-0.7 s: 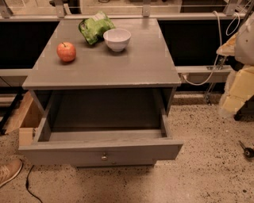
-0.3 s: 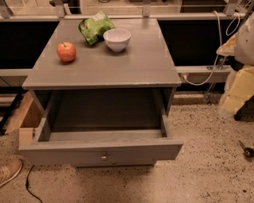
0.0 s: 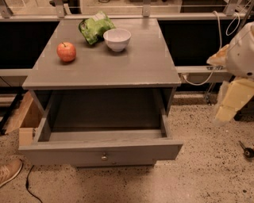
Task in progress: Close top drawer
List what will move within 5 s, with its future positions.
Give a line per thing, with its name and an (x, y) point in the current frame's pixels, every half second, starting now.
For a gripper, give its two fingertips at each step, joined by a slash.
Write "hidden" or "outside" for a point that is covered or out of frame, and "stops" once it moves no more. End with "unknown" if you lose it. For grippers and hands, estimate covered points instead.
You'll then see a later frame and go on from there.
gray wooden drawer: (103, 127) (103, 127) (103, 127) (103, 127) (103, 127) (103, 127) (103, 125) (103, 122) (103, 120) (103, 119) (103, 117)
robot gripper: (207, 62)/(217, 123) (182, 93)/(193, 143) (169, 122)/(175, 147) (162, 143)/(164, 147) (157, 154)/(158, 157) (151, 159)/(153, 162) (148, 158)/(149, 161) (146, 153)/(147, 156) (143, 147)/(144, 151) (141, 143)/(142, 146) (140, 140)/(140, 143)

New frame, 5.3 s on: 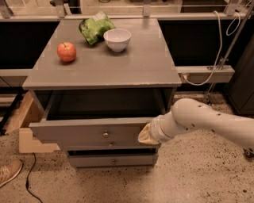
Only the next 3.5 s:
gray wooden drawer: (103, 116) (103, 114) (103, 112) (103, 111) (103, 109) stops
robot gripper: (139, 138)/(139, 141) (137, 134)/(138, 136) (135, 126)/(135, 129) (135, 125)/(135, 128) (134, 121)/(135, 124) (132, 118)/(133, 121) stops

